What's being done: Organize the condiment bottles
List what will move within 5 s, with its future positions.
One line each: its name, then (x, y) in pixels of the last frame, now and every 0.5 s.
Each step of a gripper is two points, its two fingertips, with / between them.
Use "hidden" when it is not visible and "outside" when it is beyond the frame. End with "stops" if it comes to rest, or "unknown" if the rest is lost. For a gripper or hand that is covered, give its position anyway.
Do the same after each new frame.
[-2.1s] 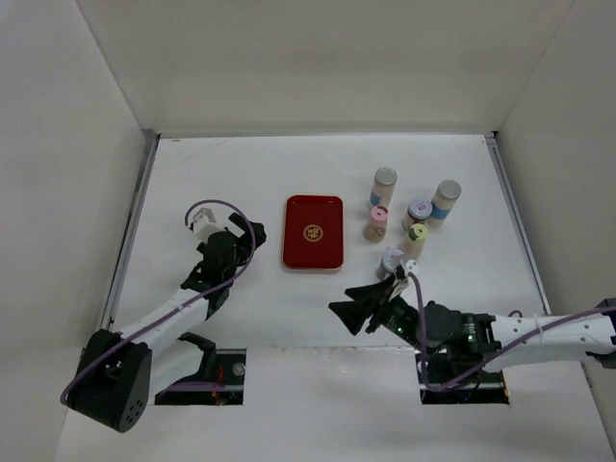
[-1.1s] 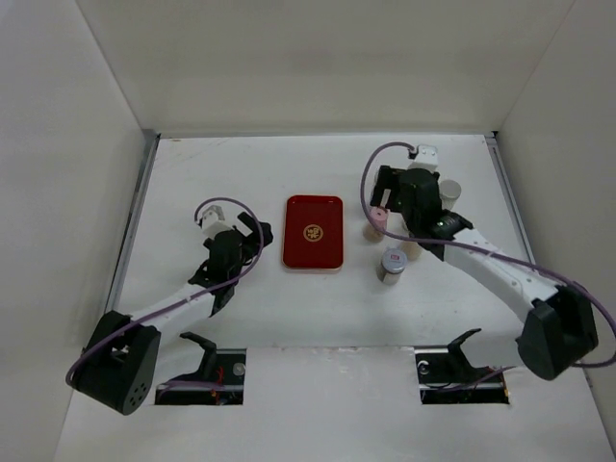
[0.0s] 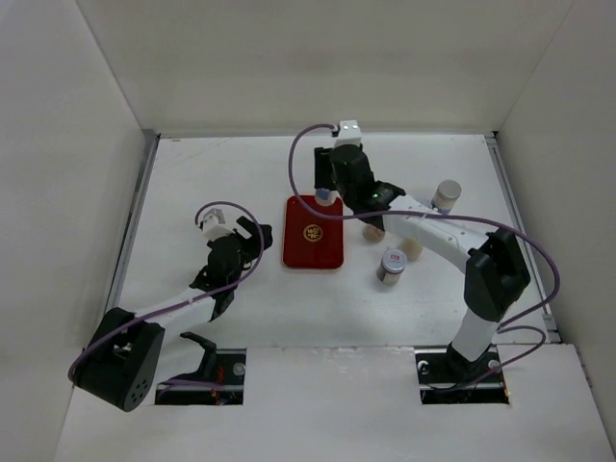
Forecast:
tall silver-capped bottle with blue label: (326, 181) (303, 196) stops
pink-capped spice bottle: (376, 223) (376, 223) (376, 223) (375, 222) (365, 215) (343, 208) (328, 213) stops
yellow-capped spice bottle: (414, 242) (414, 242) (414, 242) hidden hidden hidden (414, 242) (414, 242) (406, 237) (360, 216) (334, 227)
robot's right gripper: (319, 168)/(341, 165) (292, 183)/(313, 179) (299, 183)/(329, 180) (358, 203)/(388, 205) (369, 210)/(386, 211) (336, 194)/(353, 194) (321, 201)/(347, 200) (409, 206)/(439, 218) (408, 223)/(425, 228) (343, 205)/(361, 205) (318, 219)/(339, 218)

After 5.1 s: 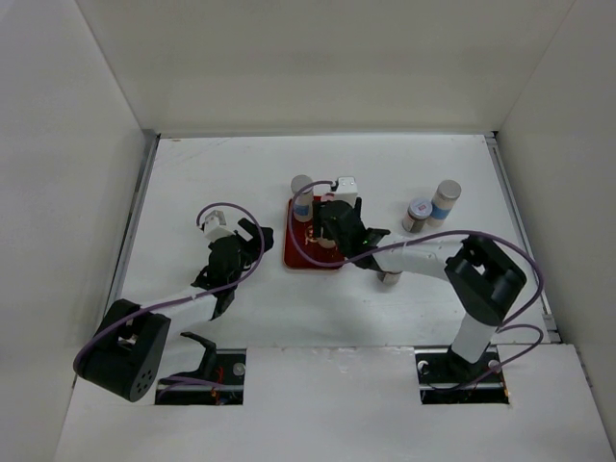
short jar with white lid: (391, 267) (391, 267) hidden hidden hidden (328, 247) stops
robot's left gripper: (249, 242)/(270, 229) (250, 242)/(270, 229) (250, 243)/(271, 230) (250, 243)/(271, 230) (250, 242)/(271, 229) (250, 242)/(271, 229) (250, 242)/(271, 229) (251, 243)/(272, 230) (251, 243)/(272, 230) (250, 242)/(271, 229) (235, 248)/(252, 231)
robot's right gripper: (316, 219)/(341, 217) (361, 225)/(394, 228) (380, 261)/(404, 263) (346, 243)/(370, 242) (320, 244)/(343, 240) (311, 241)/(340, 237) (393, 202)/(423, 212) (409, 204)/(438, 215) (402, 213)/(424, 220) (327, 196)/(352, 194) (282, 235)/(305, 227)

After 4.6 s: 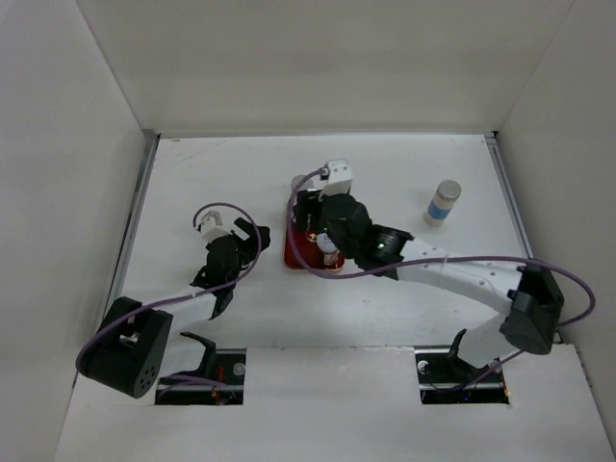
tall silver-capped bottle with blue label: (443, 203) (443, 203) (443, 203) (443, 203) (443, 203) (443, 203) (422, 194) (354, 191) (307, 202) hidden hidden
robot's left gripper: (246, 242)/(266, 228) (237, 249)/(253, 232) (240, 250)/(257, 233) (241, 250)/(257, 233) (242, 250)/(259, 233) (243, 250)/(260, 234) (245, 251)/(262, 235) (244, 249)/(261, 233) stops
robot's right gripper: (295, 205)/(321, 200) (283, 239)/(305, 230) (286, 244)/(307, 236) (280, 239)/(309, 230) (377, 174)/(397, 177) (437, 187)/(468, 198) (434, 189)/(456, 196) (352, 170)/(377, 169) (298, 193)/(321, 187) (292, 212)/(313, 204) (285, 209)/(315, 199)

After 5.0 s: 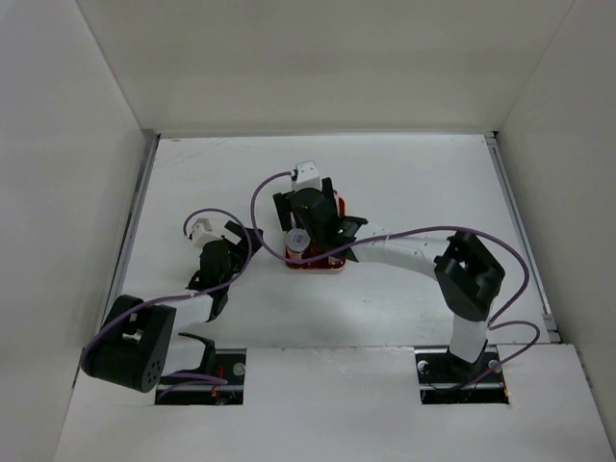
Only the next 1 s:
robot's right gripper: (285, 209)/(316, 198) (363, 193)/(397, 195) (397, 232)/(428, 241)

